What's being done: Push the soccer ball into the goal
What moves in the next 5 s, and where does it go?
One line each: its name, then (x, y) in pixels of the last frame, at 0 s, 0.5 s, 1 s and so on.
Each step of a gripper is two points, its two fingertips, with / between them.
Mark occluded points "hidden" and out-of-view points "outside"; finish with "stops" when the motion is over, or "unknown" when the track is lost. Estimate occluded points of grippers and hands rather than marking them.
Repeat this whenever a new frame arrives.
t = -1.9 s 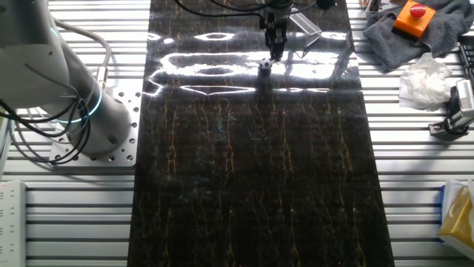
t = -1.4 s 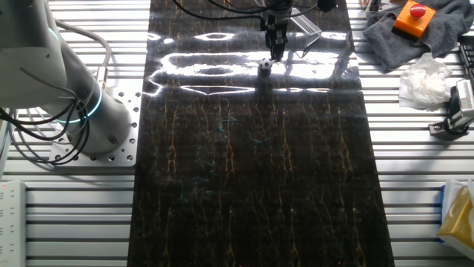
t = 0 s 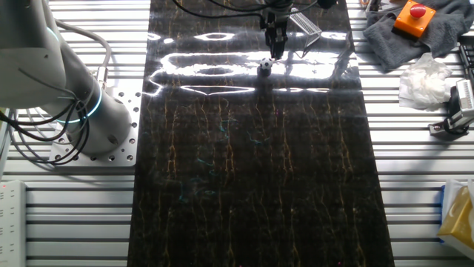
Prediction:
gripper: (267, 32)/(273, 57) (269, 36)/(275, 61) (269, 38)/(274, 63) (270, 40)/(275, 65) (272, 40)/(277, 65) (280, 28)/(284, 53) (281, 25)/(285, 50) (276, 30)/(278, 49) (271, 35)/(273, 55) (270, 38)/(273, 63) (273, 37)/(276, 65)

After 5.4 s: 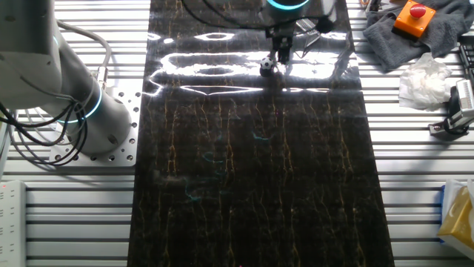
gripper: (279, 26)/(283, 59) (284, 25)/(287, 51) (283, 25)/(287, 49) (284, 27)/(284, 51) (283, 28)/(280, 52) (277, 32)/(271, 57) (281, 42)/(275, 67) (280, 40)/(274, 66) (282, 38)/(277, 64) (291, 27)/(285, 53) (291, 25)/(287, 51)

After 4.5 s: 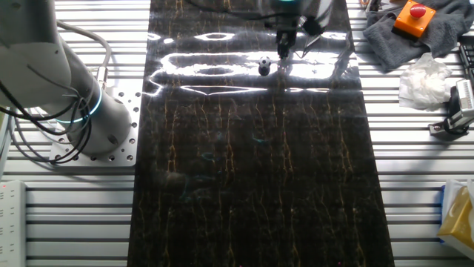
gripper: (291, 25)/(285, 51) (290, 25)/(287, 50) (284, 26)/(291, 47) (280, 30)/(294, 41) (277, 32)/(296, 38) (272, 37)/(291, 41) (268, 40)/(286, 47) (267, 44)/(284, 53) (274, 46)/(284, 54) (273, 46)/(282, 54) (279, 35)/(287, 44)

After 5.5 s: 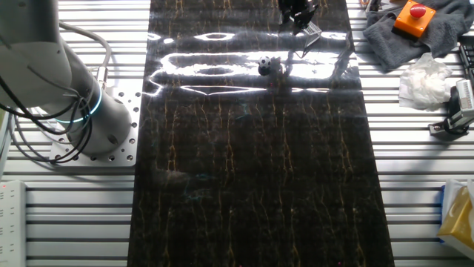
gripper: (286, 26)/(295, 35) (289, 23)/(297, 32) (295, 18)/(303, 25) (305, 16)/(309, 21) (307, 14)/(311, 18) (307, 14)/(311, 18) (307, 14)/(310, 18) (306, 14)/(310, 18) (307, 14)/(310, 18) (307, 14)/(311, 18) (300, 19)/(303, 24)

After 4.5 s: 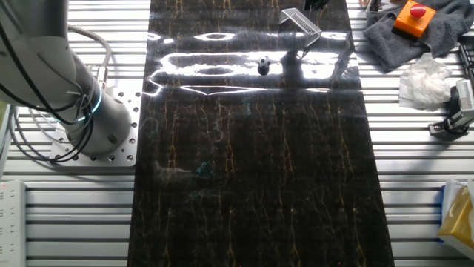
small black-and-white soccer ball: (264, 62) (264, 62) (264, 62) (264, 62) (264, 62) (264, 62) (264, 62) (265, 62) (268, 59) (270, 56) (272, 54)
gripper: (307, 14)/(311, 18) (300, 19)/(303, 24) (278, 33)/(282, 37) (270, 40)/(274, 44) (267, 45)/(271, 50) (264, 51)/(268, 55) (264, 57)/(268, 61) (263, 60)/(267, 64) (265, 64)/(269, 69) (276, 60)/(280, 64) (271, 60)/(275, 64)

